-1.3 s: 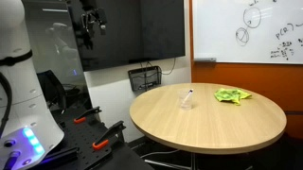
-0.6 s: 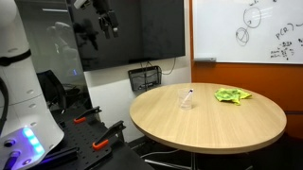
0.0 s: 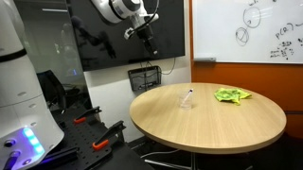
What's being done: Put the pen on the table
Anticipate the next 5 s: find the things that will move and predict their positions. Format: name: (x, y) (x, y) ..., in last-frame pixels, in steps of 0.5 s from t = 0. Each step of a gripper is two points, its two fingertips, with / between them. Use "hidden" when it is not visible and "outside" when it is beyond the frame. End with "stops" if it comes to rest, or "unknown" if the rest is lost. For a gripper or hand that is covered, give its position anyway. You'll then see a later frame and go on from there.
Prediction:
white pen with dark tip: (187, 98) (187, 98) (187, 98) (187, 98) (187, 98) (187, 98) (187, 98) (187, 98) (187, 98) (188, 97) (191, 90)
gripper: (157, 57)/(152, 56) (165, 72)/(163, 69) (172, 77)/(170, 74) (172, 78)/(170, 75) (178, 84)/(176, 80) (182, 87)/(181, 85) (185, 90)/(184, 87) (187, 93)/(187, 90) (189, 95)/(188, 93) (190, 95)/(190, 95) (193, 88)/(192, 87)

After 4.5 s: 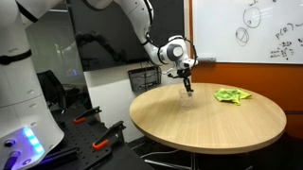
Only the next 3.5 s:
white pen with dark tip: (187, 98) (191, 91) (195, 82) (186, 88) (178, 95) (176, 104) (179, 111) (180, 113)
gripper: (190, 95)/(190, 95) (192, 88)/(192, 88) (197, 79)/(196, 79) (196, 82)/(196, 81) (180, 93)/(180, 92) (180, 104)/(180, 103) (185, 109)/(186, 107) (195, 97)/(194, 92)

